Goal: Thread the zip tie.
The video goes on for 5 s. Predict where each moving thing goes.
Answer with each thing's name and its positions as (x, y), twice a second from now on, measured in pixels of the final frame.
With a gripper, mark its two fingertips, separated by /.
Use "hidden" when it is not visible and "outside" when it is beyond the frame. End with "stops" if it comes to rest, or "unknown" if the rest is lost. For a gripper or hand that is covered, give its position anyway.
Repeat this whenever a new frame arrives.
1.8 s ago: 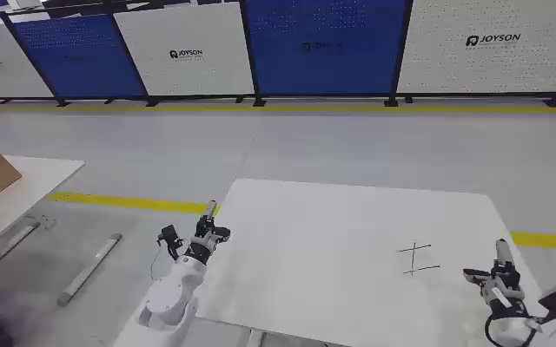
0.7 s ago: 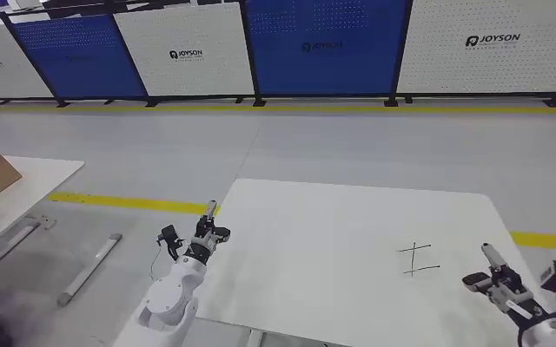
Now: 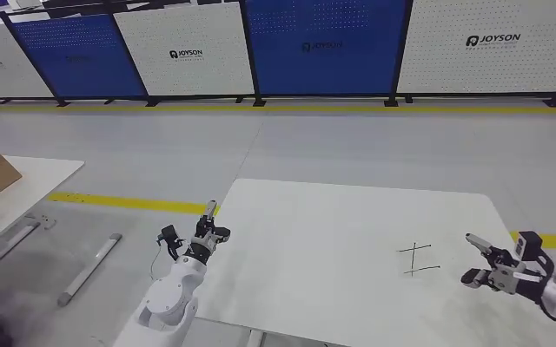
robot's right gripper: (468, 234)/(462, 276) (474, 236)/(472, 270) (447, 238)/(462, 267) (446, 238)/(461, 267) (445, 240)/(461, 268) (438, 259)/(459, 278) (430, 254)/(450, 271) (421, 248)/(442, 269) (424, 253)/(444, 274) (426, 260)/(438, 273) (429, 261)/(438, 271)

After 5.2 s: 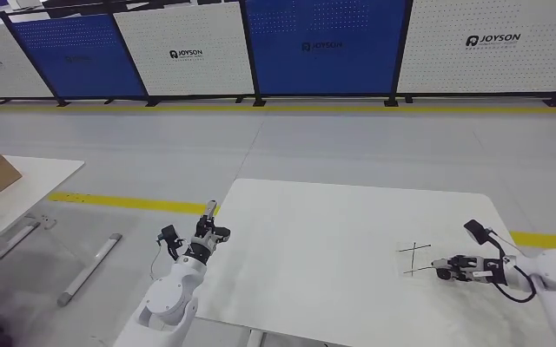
black zip tie: (421, 269) (422, 269) (421, 266) (415, 258) (409, 248) (407, 246) (399, 249) (386, 252) (372, 256) (363, 253) (357, 252)
robot's left gripper: (223, 228)/(212, 199) (223, 228)/(212, 199) (223, 228)/(212, 199) (223, 228)/(212, 199) (223, 228)/(212, 199) (227, 226)/(218, 199) (276, 246)/(286, 229) (284, 250)/(290, 230) (318, 265)/(335, 249) (325, 269)/(338, 253) (341, 272)/(353, 254)
robot's right gripper: (430, 263)/(436, 270) (432, 267)/(433, 268) (435, 263)/(435, 263) (430, 259)/(430, 260) (423, 247)/(423, 247) (422, 248)/(422, 248) (422, 248)/(422, 248) (402, 253)/(402, 253) (379, 258)/(379, 258) (378, 251)/(378, 251) (369, 253)/(369, 253)

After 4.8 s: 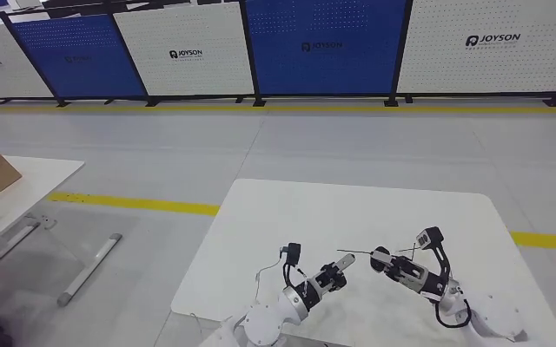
robot's left gripper: (341, 272)/(353, 254) (347, 273)/(356, 252) (346, 265)/(352, 241) (348, 261)/(351, 235) (347, 260)/(352, 237) (351, 253)/(355, 239) (358, 250)/(358, 249) (356, 255)/(358, 246) (356, 250)/(356, 250) stops

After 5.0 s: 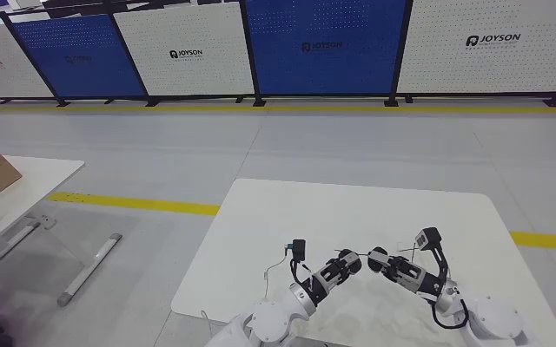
black zip tie: (354, 253) (354, 254) (354, 254) (353, 254) (347, 252) (342, 250) stops
robot's left gripper: (357, 252)/(358, 251) (356, 255)/(359, 246) (356, 255)/(359, 246) (358, 250)/(358, 250) (346, 245)/(346, 245) stops
robot's right gripper: (367, 253)/(367, 253) (366, 254)/(366, 254) (365, 255)/(365, 255) (366, 254)/(365, 254) (415, 240)/(396, 258) (427, 250)/(413, 259) (408, 245)/(418, 263) (412, 252)/(436, 266) (399, 250)/(434, 265) (399, 247)/(436, 265) (396, 244)/(431, 263)

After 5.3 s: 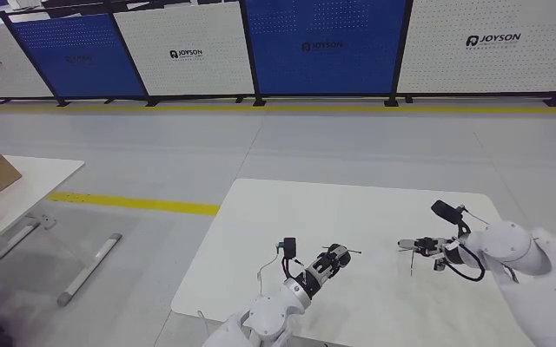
black zip tie: (413, 259) (413, 259) (413, 259) (413, 259) (413, 259) (412, 259) (412, 258) (415, 254) (418, 249) (430, 243) (431, 246)
robot's right gripper: (397, 243)/(435, 262) (409, 254)/(428, 262) (407, 254)/(424, 260) (402, 257)/(419, 263) (402, 257)/(419, 263) (405, 259)/(414, 262) (410, 260)/(410, 260) (421, 254)/(421, 254) (418, 249)/(418, 250) (431, 241)/(431, 241) (426, 244)/(426, 244)

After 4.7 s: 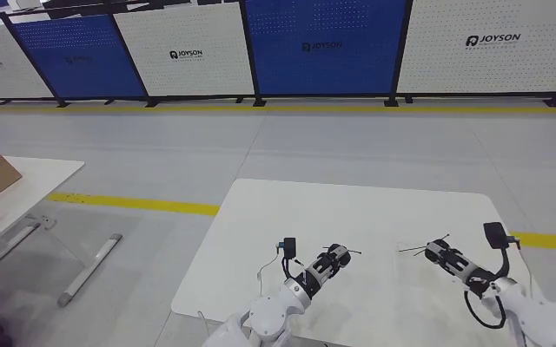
black zip tie: (342, 250) (342, 250) (344, 254) (345, 246) (346, 252) (350, 261) (353, 263) (353, 263) (355, 263) (361, 263) (361, 263)
black zip tie: (431, 246) (431, 246) (431, 246) (431, 246) (431, 246) (442, 242) (444, 248) (434, 259) (422, 262) (417, 259) (408, 262)
robot's left gripper: (346, 245)/(346, 245) (346, 245)/(346, 245) (348, 249)/(348, 249) (352, 256)/(353, 256) (347, 239)/(347, 239) (357, 258)/(358, 258) (357, 258)/(357, 258) (357, 258)/(357, 258) (362, 259)/(362, 259) stops
robot's right gripper: (426, 243)/(426, 244) (426, 244)/(426, 244) (426, 244)/(426, 244) (426, 244)/(426, 244) (426, 244)/(426, 244) (425, 240)/(426, 240) (441, 249)/(441, 249) (423, 258)/(424, 258) (416, 261)/(417, 261) (414, 254)/(414, 254) (399, 258)/(400, 258)

